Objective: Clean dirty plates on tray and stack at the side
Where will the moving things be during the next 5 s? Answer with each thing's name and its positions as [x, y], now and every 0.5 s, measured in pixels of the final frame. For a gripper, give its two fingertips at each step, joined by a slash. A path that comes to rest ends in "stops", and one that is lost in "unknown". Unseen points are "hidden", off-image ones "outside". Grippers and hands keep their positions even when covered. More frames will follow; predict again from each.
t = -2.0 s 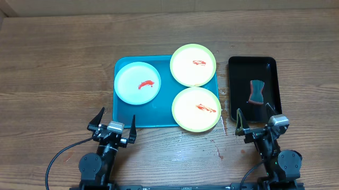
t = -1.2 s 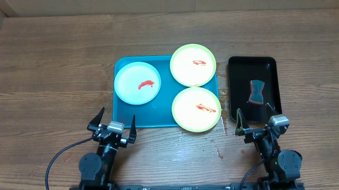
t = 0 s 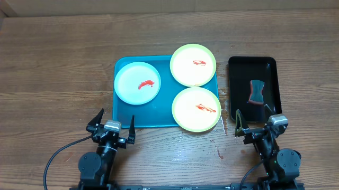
light blue plate: [137, 83] [137, 83] [137, 83] [137, 83] [137, 83] [137, 83] [138, 83] [145, 84] [148, 89] stops
robot's left gripper: [104, 110]/[132, 116] [97, 100]/[128, 106] [111, 75]/[138, 77] [115, 67]/[137, 69] [116, 68]/[130, 72] [116, 66]/[126, 71] [123, 69]/[128, 71] [126, 79]/[126, 79] [127, 92]/[127, 92] stops
robot's right gripper: [236, 112]/[263, 107] [244, 101]/[275, 96] [232, 78]/[259, 78] [227, 81]/[253, 82] [229, 82]/[255, 82] [229, 83]/[255, 83] [228, 83]/[254, 84] [229, 84]/[254, 87] [254, 83]/[266, 87] [252, 89]/[263, 90] [254, 94]/[259, 94]

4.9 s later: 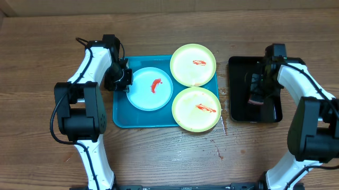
light blue plate: [150, 89] [150, 89] [150, 89] [150, 89] [151, 90] [150, 92] [150, 92] [150, 92] [149, 91] [148, 100] [149, 95]
green and pink sponge: [256, 92] [254, 93] [222, 72] [186, 66] [163, 82] [159, 89] [157, 91] [157, 88] [157, 86] [155, 99] [156, 99]
robot's right gripper: [252, 93]/[261, 94] [256, 94]/[256, 94] [242, 61]/[242, 61] [177, 65]/[177, 65] [165, 87]/[165, 87] [159, 89]/[159, 89] [155, 103]/[155, 103] [169, 78]/[169, 78] [157, 87]/[157, 87] [153, 104]/[153, 104] [152, 100]/[152, 100]

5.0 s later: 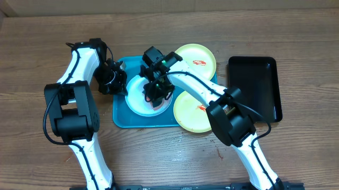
light blue plate: [149, 95] [147, 95] [150, 90] [154, 94] [154, 98] [150, 99] [148, 99] [149, 99] [150, 97] [149, 88] [149, 88]
green and pink sponge: [156, 99] [146, 100] [151, 83] [162, 87] [160, 90] [154, 92] [154, 92] [154, 92] [147, 105] [155, 96] [155, 96]
robot's right gripper: [152, 100]/[152, 100] [140, 100]/[140, 100] [156, 81]/[156, 81] [170, 89]/[170, 89] [162, 90]/[162, 90] [155, 92]/[155, 92] [153, 92]/[153, 92] [153, 92]/[153, 92] [145, 111]/[145, 111] [158, 94]/[158, 94] [167, 78]/[167, 78]

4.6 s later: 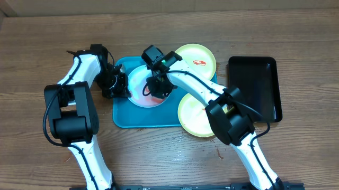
light blue plate: [149, 86] [148, 89] [148, 91] [147, 94] [148, 91] [146, 89] [147, 91] [147, 90] [149, 87] [145, 89] [146, 96]
green and pink sponge: [157, 93] [155, 96] [152, 99] [149, 102] [160, 94] [158, 80] [146, 96] [148, 97] [162, 82] [154, 82] [149, 101]
robot's right gripper: [159, 91]/[159, 91] [167, 76]/[167, 76] [149, 85]/[149, 85] [148, 107]/[148, 107] [163, 93]/[163, 93] [155, 80]/[155, 80] [139, 101]/[139, 101] [152, 102]/[152, 102] [165, 79]/[165, 79] [151, 85]/[151, 85] [146, 103]/[146, 103]

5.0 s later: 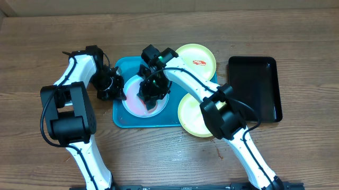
light blue plate: [146, 96] [142, 90] [138, 84] [139, 84] [136, 80] [132, 72] [128, 64] [125, 61] [128, 73] [94, 78] [85, 82]
green and pink sponge: [149, 101] [171, 82] [194, 63] [206, 60] [221, 56] [225, 56] stops
robot's left gripper: [126, 99]/[126, 99] [126, 98]/[126, 98] [115, 85]/[115, 85] [119, 85]/[119, 85] [115, 78]/[116, 78] [112, 66]/[112, 66] [112, 62]/[112, 62] [114, 63]/[114, 63] [109, 75]/[109, 75] [64, 86]/[64, 86] [62, 97]/[62, 97]
robot's right gripper: [146, 103]/[146, 103] [179, 65]/[179, 65] [198, 62]/[198, 62] [206, 63]/[206, 63] [222, 57]/[222, 57] [225, 58]/[225, 58] [225, 59]/[225, 59] stops

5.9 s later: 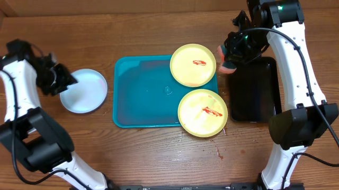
yellow plate: [203, 113] [203, 113] [203, 113] [203, 113] [202, 113] [203, 110] [188, 107] [160, 98] [158, 99] stops
green and pink sponge: [226, 59] [226, 59] [226, 59] [226, 60] [226, 60] [226, 60] [224, 57] [193, 55] [179, 76] [171, 90] [172, 92]
robot's left gripper: [74, 86]/[82, 80] [150, 72]/[160, 70] [172, 85]/[184, 85] [175, 102]/[187, 102] [177, 106]/[185, 106] [181, 108]/[181, 108] [163, 104]/[163, 104] [138, 99]/[138, 99] [134, 102]/[134, 102] stops
robot's right gripper: [226, 61]/[226, 61] [226, 61]/[226, 61] [226, 61]/[226, 61] [226, 62]/[226, 62] [226, 62]/[226, 62] [226, 62]/[226, 62] [223, 59]/[224, 59] [192, 58]/[192, 58] [173, 80]/[174, 80] [172, 88]/[172, 88] [171, 93]/[171, 93]

